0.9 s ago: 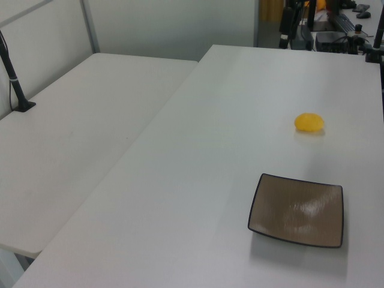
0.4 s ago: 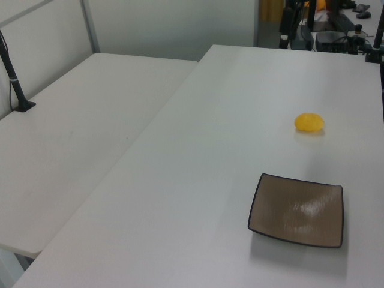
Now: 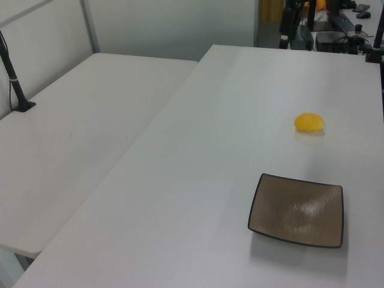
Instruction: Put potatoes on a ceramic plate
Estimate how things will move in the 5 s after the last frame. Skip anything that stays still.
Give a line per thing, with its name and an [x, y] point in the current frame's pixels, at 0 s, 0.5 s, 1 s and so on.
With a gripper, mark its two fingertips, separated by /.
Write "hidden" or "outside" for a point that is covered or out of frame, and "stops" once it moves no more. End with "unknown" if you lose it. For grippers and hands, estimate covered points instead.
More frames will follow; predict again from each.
gripper: [291, 40]/[283, 49] [298, 45]/[292, 54] [308, 48]/[309, 58] [327, 54]/[329, 65] [335, 67]/[338, 80] [326, 77]/[325, 90] [320, 87]/[317, 100] [311, 102]/[308, 116] [308, 112]/[307, 127] [308, 118]/[308, 131] [308, 120]/[308, 130]

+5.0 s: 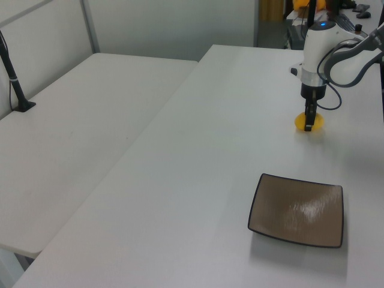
yellow potato: [310, 121] [310, 98] [309, 56] [307, 55] [297, 85] [284, 137] [289, 190] [295, 204] [296, 211] stops
gripper: [308, 120]/[308, 131] [308, 99]/[308, 109] [308, 56]/[308, 65] [305, 58]/[306, 67] [295, 85]/[294, 94] [284, 139]/[279, 151] [289, 188]/[286, 202] [296, 206]/[293, 222] [297, 200]/[292, 223] [287, 151]/[278, 171] [306, 71]/[290, 86]

